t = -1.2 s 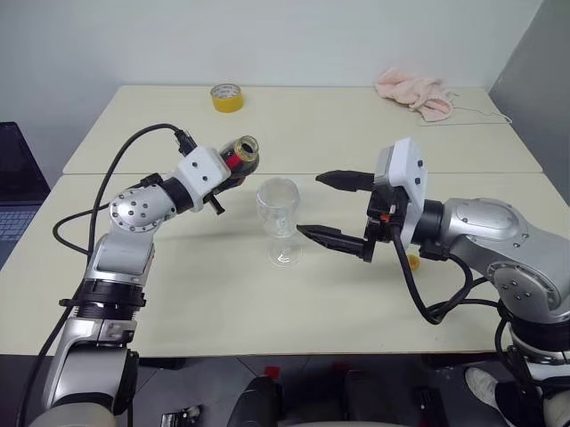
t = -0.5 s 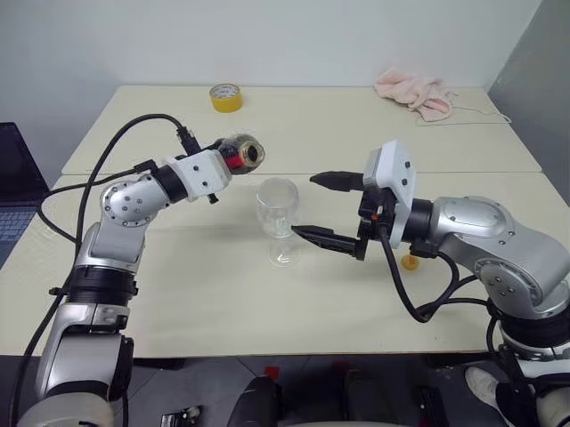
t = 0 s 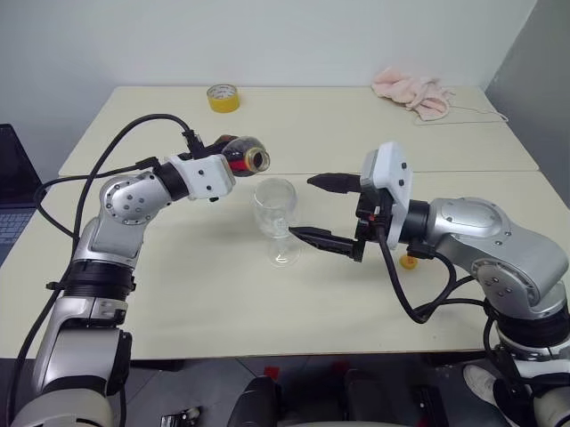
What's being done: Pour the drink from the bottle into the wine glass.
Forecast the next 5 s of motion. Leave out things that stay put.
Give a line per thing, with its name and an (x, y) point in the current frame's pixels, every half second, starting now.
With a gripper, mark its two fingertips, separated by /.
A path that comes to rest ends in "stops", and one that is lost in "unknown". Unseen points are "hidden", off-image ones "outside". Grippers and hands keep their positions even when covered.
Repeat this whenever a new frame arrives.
plastic drink bottle: (237, 154) (238, 150) (238, 149) (234, 146) (232, 144) (232, 143) (232, 140) stops
left gripper: (232, 139)/(238, 166) (239, 134)/(238, 163) (248, 134)/(239, 161) (247, 131)/(236, 157) (245, 129)/(233, 156) (246, 128)/(233, 155) (247, 123)/(234, 150) (247, 120)/(234, 148) (244, 120)/(233, 148) stops
right gripper: (306, 181)/(288, 229) (305, 181)/(286, 229) (305, 182)/(286, 229) (305, 182)/(286, 230) (304, 183)/(285, 230) (303, 185)/(284, 233) (302, 192)/(285, 241) stops

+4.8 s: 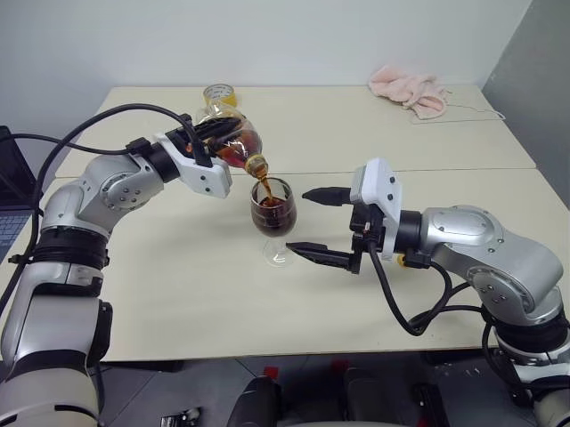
plastic drink bottle: (230, 136) (230, 137) (234, 142) (238, 148) (214, 163) (193, 177) (185, 183) (185, 180) (186, 176) stops
left gripper: (241, 120)/(232, 148) (242, 121)/(232, 149) (245, 127)/(235, 154) (247, 131)/(239, 159) (209, 154)/(221, 168) (176, 173)/(205, 175) (168, 179)/(197, 178) (170, 177)/(198, 176) (170, 176)/(203, 175) (164, 180)/(207, 180) (153, 197)/(196, 200)
right gripper: (301, 196)/(285, 244) (301, 196)/(285, 244) (301, 196)/(285, 244) (300, 195)/(284, 244) (306, 189)/(290, 239) (309, 183)/(292, 233) (298, 175)/(282, 228) (295, 176)/(278, 229) (294, 178)/(277, 230) (302, 182)/(285, 232) (344, 197)/(322, 233)

